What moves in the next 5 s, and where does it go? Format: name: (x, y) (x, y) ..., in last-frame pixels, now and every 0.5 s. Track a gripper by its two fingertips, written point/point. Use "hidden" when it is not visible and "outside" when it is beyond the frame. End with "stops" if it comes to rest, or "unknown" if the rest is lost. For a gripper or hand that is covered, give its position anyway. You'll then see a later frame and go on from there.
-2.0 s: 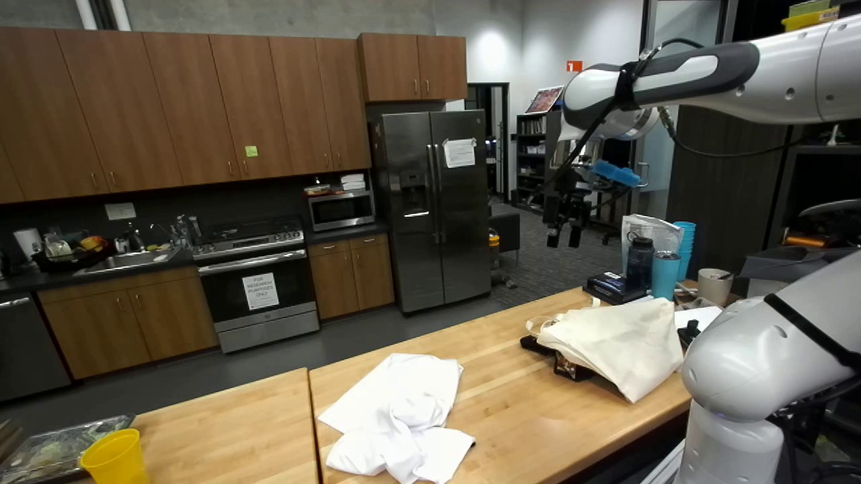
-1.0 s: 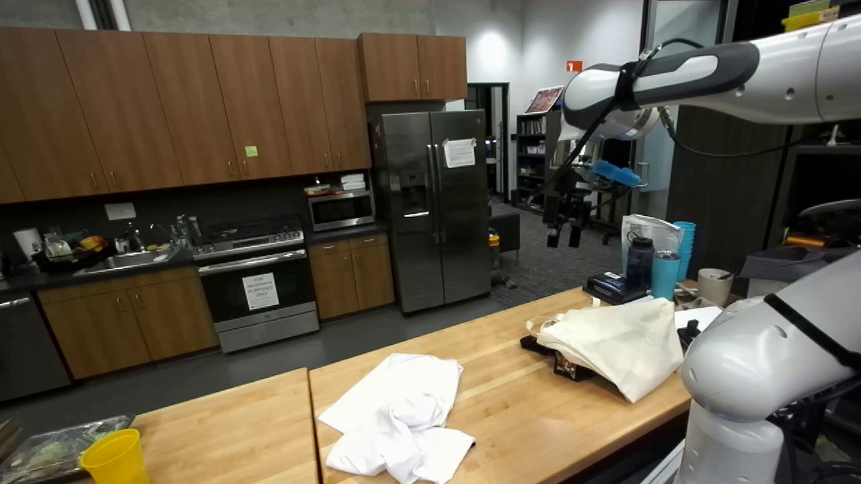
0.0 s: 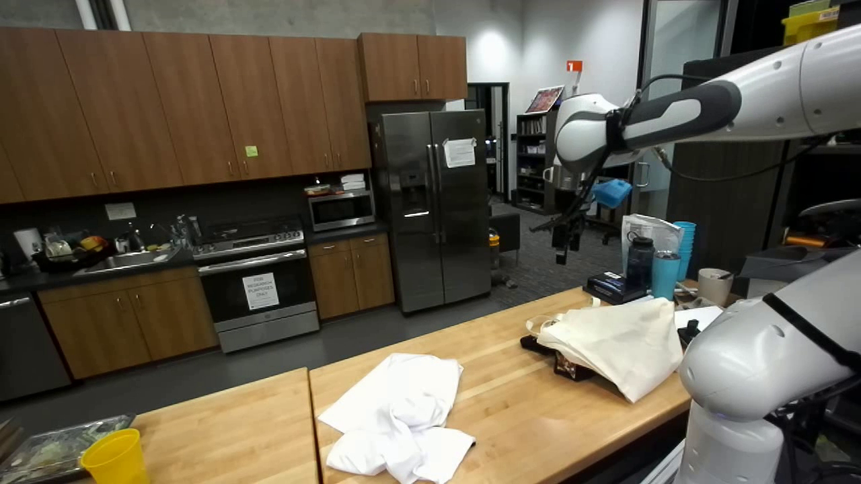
gripper: (573, 253)/(561, 266) (584, 270)/(562, 281) (592, 285)/(568, 295) (592, 285)/(568, 295) (592, 285)/(568, 295) (587, 302)/(560, 306) (557, 316)/(532, 323) (547, 337)/(527, 349) (549, 338)/(541, 343) (533, 320)/(533, 320) (531, 308)/(531, 309)

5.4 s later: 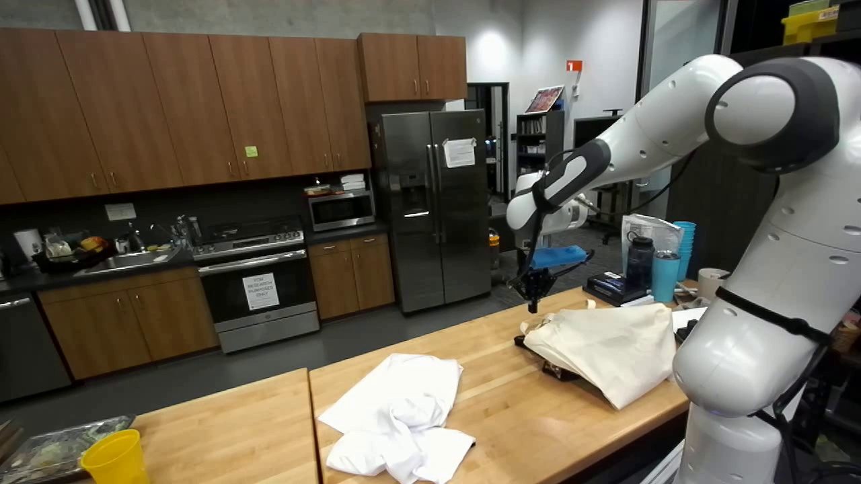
cream canvas tote bag: (608, 347) (608, 347) (608, 347) (609, 349) (609, 349) (580, 354) (533, 363) (462, 370) (415, 379) (404, 389) (406, 397)
black printed shirt: (579, 352) (579, 352) (579, 352) (579, 352) (579, 352) (556, 360) (517, 372) (490, 380) (476, 379) stops
white cloth: (398, 418) (398, 418) (398, 418) (398, 418) (398, 418) (398, 418) (397, 418) (373, 424) (353, 427) stops
gripper: (533, 313)/(532, 313) (536, 318)/(529, 320) (537, 322)/(517, 328) (545, 337)/(524, 347) (535, 340)/(528, 343) (505, 333)/(505, 333) (450, 307)/(450, 307) (380, 272)/(380, 272) (317, 302)/(316, 302) (297, 327)/(296, 327) (323, 313)/(309, 315)

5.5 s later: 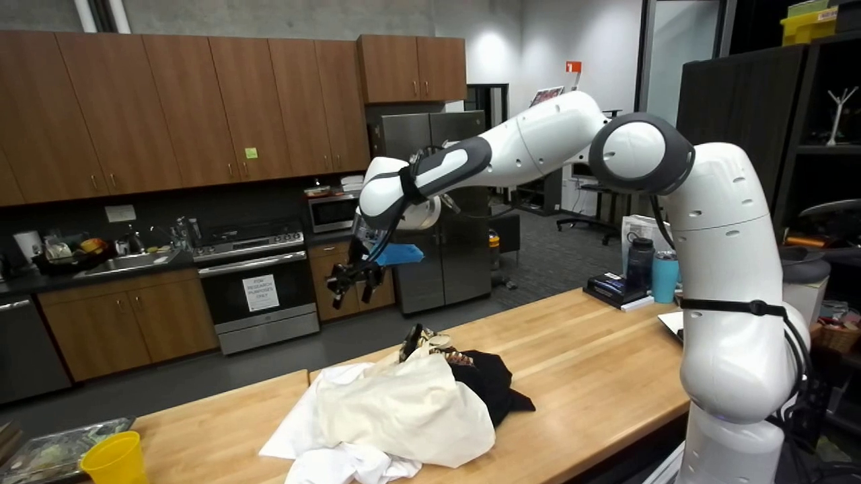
gripper: (363, 301)/(337, 307) (365, 307)/(338, 316) (423, 286)/(405, 302) (448, 285)/(439, 299) (481, 308)/(479, 324) (455, 303)/(444, 318) (450, 298)/(431, 312) (451, 326)/(432, 341) (419, 323)/(398, 335) (427, 323)/(407, 335) (431, 329)/(421, 335)

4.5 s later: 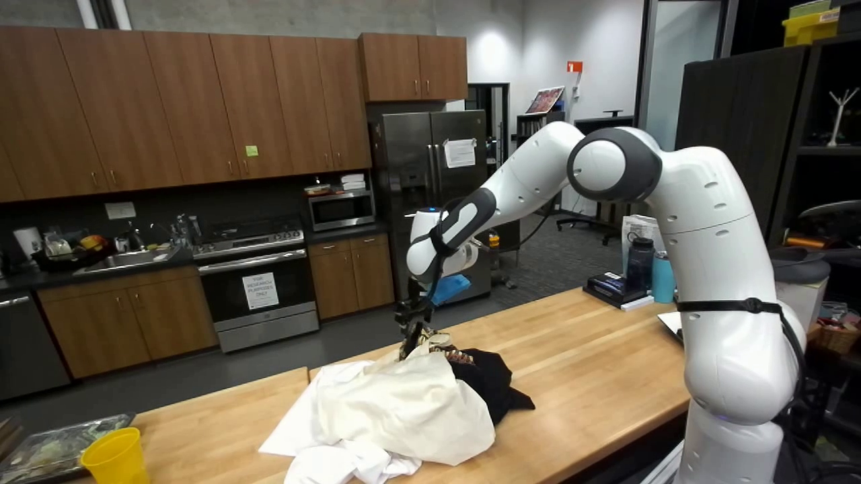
cream canvas tote bag: (408, 406) (408, 406) (408, 405) (415, 384) (422, 360) (439, 319) (484, 293) (526, 302) (545, 321) (564, 340) (576, 352)
black printed shirt: (471, 378) (471, 378) (471, 376) (455, 342) (442, 307) (451, 272) (492, 249) (539, 261) (562, 286) (585, 311) (599, 328)
gripper: (426, 322)/(405, 334) (431, 328)/(421, 336) (431, 335)/(429, 336) (430, 288)/(428, 289) (428, 220)/(426, 221) (445, 165)/(443, 164) (483, 149)/(481, 148) (539, 169)/(537, 170) (580, 212)/(578, 213) (584, 247)/(582, 248) (586, 248)/(581, 251)

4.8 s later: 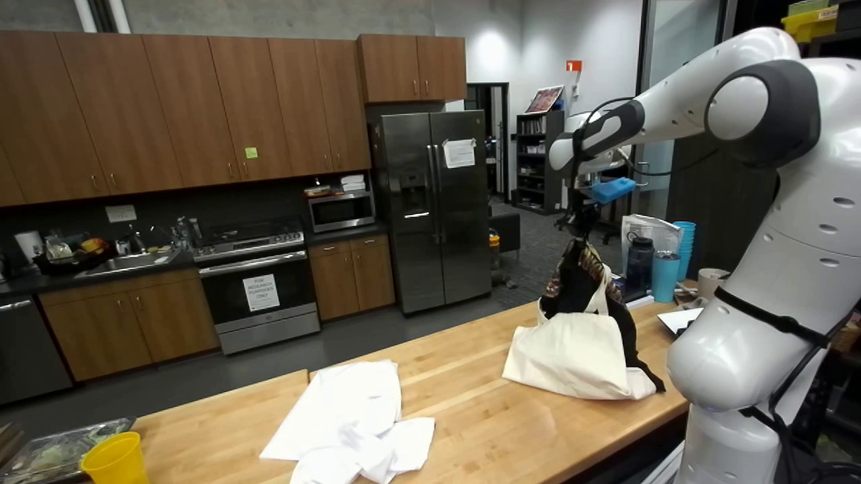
gripper: (585, 247)/(582, 248) (585, 248)/(578, 253) (603, 258)/(591, 268) (630, 271)/(616, 288) (639, 268)/(617, 280) (629, 285)/(601, 290) (621, 299)/(592, 300) (625, 300)/(596, 301) (624, 301)/(595, 302) (618, 301)/(590, 302) (625, 306)/(595, 309)

